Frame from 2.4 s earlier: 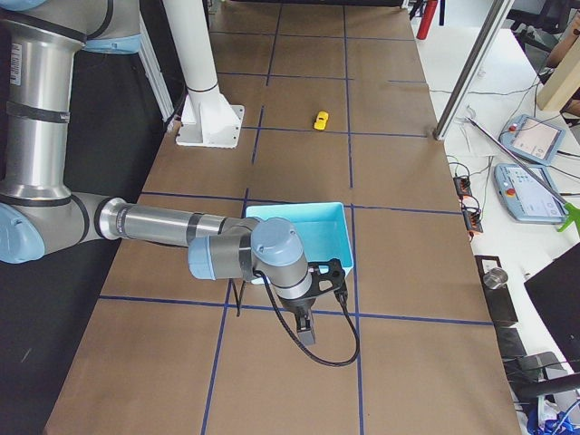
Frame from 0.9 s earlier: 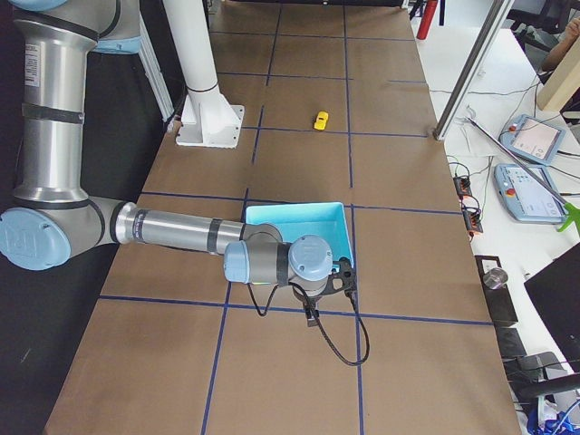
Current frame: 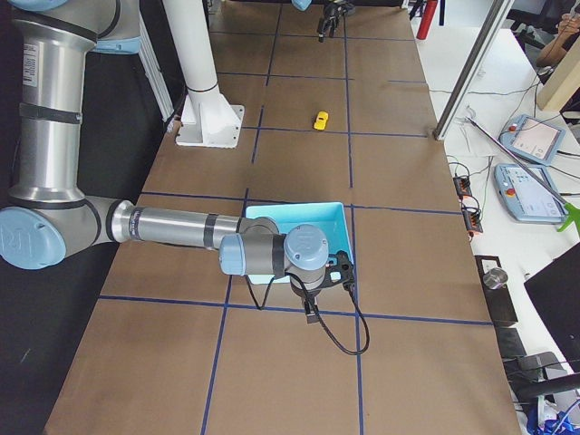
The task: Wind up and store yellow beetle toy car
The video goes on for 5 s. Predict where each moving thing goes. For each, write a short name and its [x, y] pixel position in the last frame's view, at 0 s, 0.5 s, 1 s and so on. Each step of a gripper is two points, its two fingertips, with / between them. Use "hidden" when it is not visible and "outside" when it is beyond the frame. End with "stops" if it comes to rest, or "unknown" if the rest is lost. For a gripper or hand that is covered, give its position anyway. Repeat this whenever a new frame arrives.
robot's left gripper: [332, 39]/[323, 43] [321, 67]/[307, 68] [310, 94]/[292, 94] [309, 112]/[289, 111] [326, 114]/[306, 110] [333, 117]/[314, 113] [330, 124]/[311, 119] [329, 128]/[312, 124] [326, 129]/[316, 127] [324, 130]/[313, 130] [322, 135]/[311, 134]

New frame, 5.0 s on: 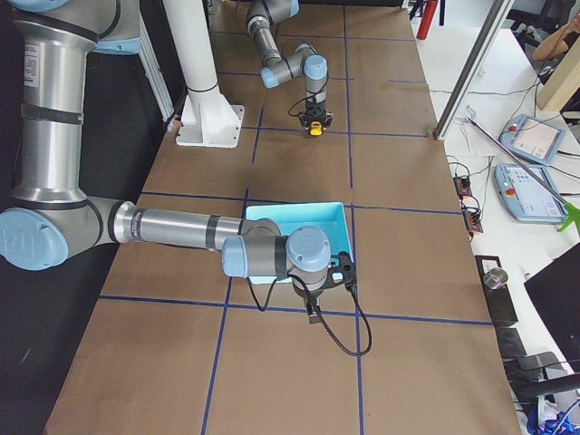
robot's left gripper: [322, 134]/[311, 134] [320, 137]/[309, 136] [320, 137]/[308, 136] [320, 138]/[309, 137] [319, 137]/[308, 136] [320, 137]/[309, 136] [320, 135]/[309, 134] [319, 132]/[309, 130] [319, 129]/[308, 128] [318, 126]/[308, 125] [318, 124]/[307, 123]

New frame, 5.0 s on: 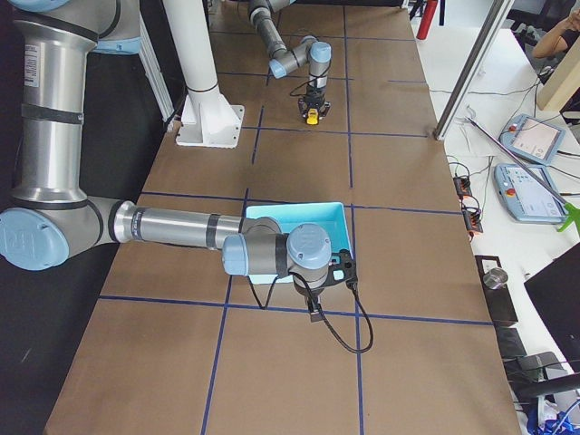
yellow beetle toy car: [313, 116] [310, 139] [307, 163] [303, 182] [300, 200] stops
robot's left gripper: [318, 124]/[307, 123] [323, 123]/[305, 120] [326, 121]/[307, 118] [329, 115]/[311, 112] [335, 108]/[317, 107] [345, 90]/[328, 89] [351, 53]/[335, 55] [349, 27]/[336, 31] [343, 10]/[337, 17] outside outside
robot's right gripper: [307, 280]/[314, 312] [307, 280]/[314, 312] [308, 279]/[316, 311] [309, 279]/[316, 311] [317, 273]/[325, 305] [332, 248]/[345, 276] [348, 204]/[369, 224] [323, 180]/[345, 195] [305, 172]/[328, 184] [292, 181]/[316, 185] [285, 195]/[309, 197]

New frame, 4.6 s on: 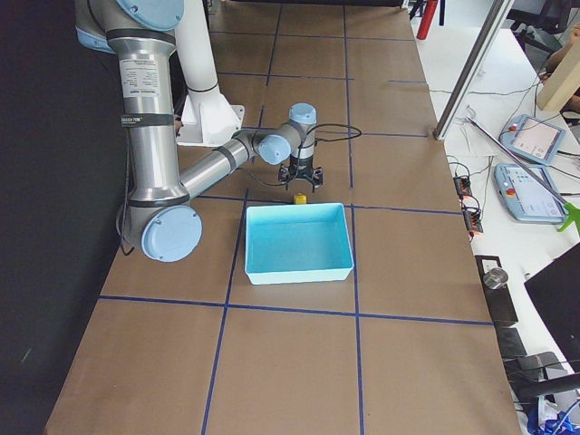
yellow beetle toy car: [300, 203] [300, 203] [300, 203] [300, 203] [300, 197] [300, 185] [298, 204] [295, 229] [295, 242] [296, 251] [296, 251]
robot's right gripper: [289, 187]/[313, 190] [285, 197]/[308, 198] [288, 197]/[311, 197] [288, 201]/[311, 202] [290, 203]/[308, 204] [295, 188]/[306, 188] [296, 178]/[309, 178] [289, 223]/[302, 223] [288, 245]/[301, 246] [290, 248]/[302, 248] [287, 243]/[307, 244]

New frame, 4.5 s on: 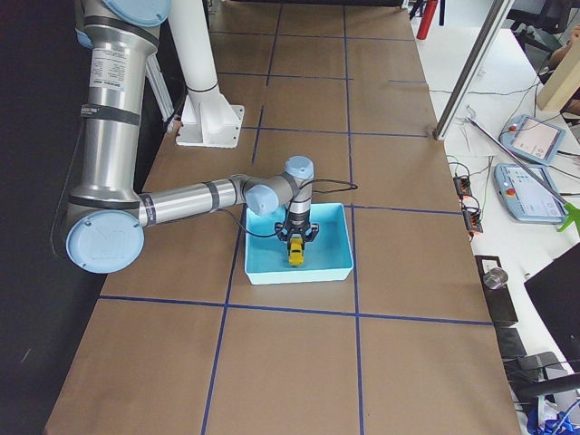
robot's right gripper: [290, 248]/[302, 248] [287, 244]/[306, 244] [290, 232]/[316, 234] [302, 241]/[327, 258] [307, 264]/[316, 294] [310, 272]/[309, 304] [312, 283]/[308, 315] [316, 286]/[315, 318] [319, 284]/[320, 317] stops

